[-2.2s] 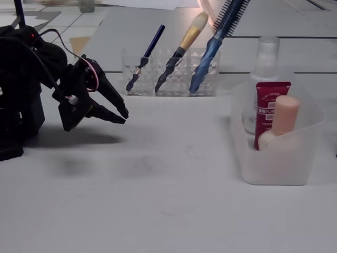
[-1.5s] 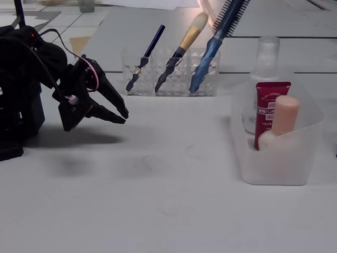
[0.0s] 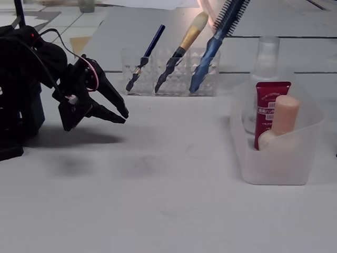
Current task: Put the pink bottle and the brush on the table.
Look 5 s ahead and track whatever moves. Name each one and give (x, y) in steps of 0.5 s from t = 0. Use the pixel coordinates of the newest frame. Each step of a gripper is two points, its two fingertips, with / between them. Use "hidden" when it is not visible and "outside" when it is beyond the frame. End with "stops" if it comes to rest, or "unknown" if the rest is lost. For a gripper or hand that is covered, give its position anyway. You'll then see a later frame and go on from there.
gripper: (125, 121)/(125, 121) (125, 121)/(125, 121) (125, 121)/(125, 121) (125, 121)/(125, 121) (125, 121)/(125, 121) (128, 116)/(128, 116) (130, 97)/(130, 97) (135, 87)/(135, 87) (150, 88)/(150, 88) (175, 88)/(175, 88) (199, 91)/(199, 91)

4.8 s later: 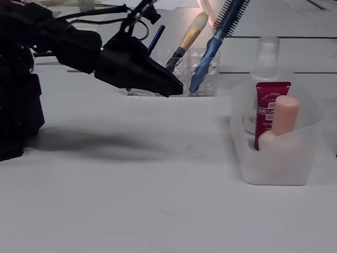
gripper: (184, 94)/(184, 94) (220, 96)/(220, 96) (242, 99)/(242, 93) (262, 108)/(262, 95) (273, 115)/(272, 97) (285, 126)/(283, 105) (295, 126)/(290, 104) (309, 128)/(303, 112) (313, 127)/(307, 115) (314, 128)/(310, 120) (312, 131)/(309, 125)

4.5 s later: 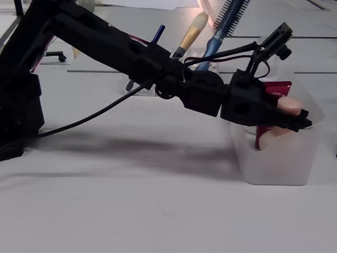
pink bottle: (280, 136) (276, 135) (273, 135) (271, 123) (260, 103) (230, 97) (198, 95) (157, 111) (113, 134) (69, 159) (37, 174)
gripper: (314, 128)/(310, 120) (312, 131)/(309, 125) (306, 132)/(304, 125) (311, 104)/(309, 98) (307, 67)/(305, 62) (278, 58)/(278, 54) (227, 71)/(228, 68) (189, 83)/(193, 79) (133, 122)/(144, 118) (75, 152)/(91, 149) (31, 162)/(52, 158)

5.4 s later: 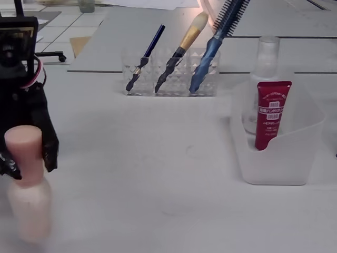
pink bottle: (29, 185) (28, 196) (27, 207) (26, 216) (25, 216) stops
gripper: (15, 177)/(38, 172) (1, 205)/(26, 199) (6, 224)/(29, 218) (11, 220)/(33, 214) (7, 223)/(30, 217) (7, 231)/(66, 214) (5, 221)/(95, 197) (1, 211)/(106, 187) (1, 189)/(115, 167) (23, 165)/(121, 145) (107, 125)/(159, 107)

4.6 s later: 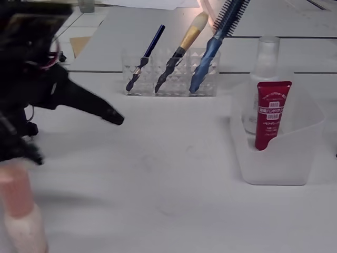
gripper: (42, 156)/(129, 137) (121, 113)/(164, 96) (170, 74)/(177, 61) (190, 51)/(178, 44) (201, 39)/(184, 36) (199, 32)/(180, 30) (205, 42)/(187, 40) (202, 45)/(187, 44) (202, 45)/(190, 44) (203, 45)/(195, 44) (200, 43)/(198, 43)

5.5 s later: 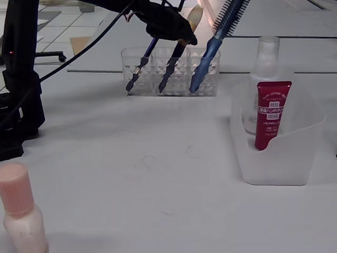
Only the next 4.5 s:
makeup brush with gold ferrule: (181, 48) (176, 30) (171, 13) (165, 6) (155, 17) (118, 52) (86, 96) (70, 129) (64, 155) (58, 181)
gripper: (198, 46)/(196, 45) (195, 33)/(193, 33) outside outside (186, 2)/(186, 1) (140, 62)/(140, 61) (109, 111)/(109, 109) (82, 157)/(83, 156) (73, 188)/(74, 186) (81, 204)/(82, 202)

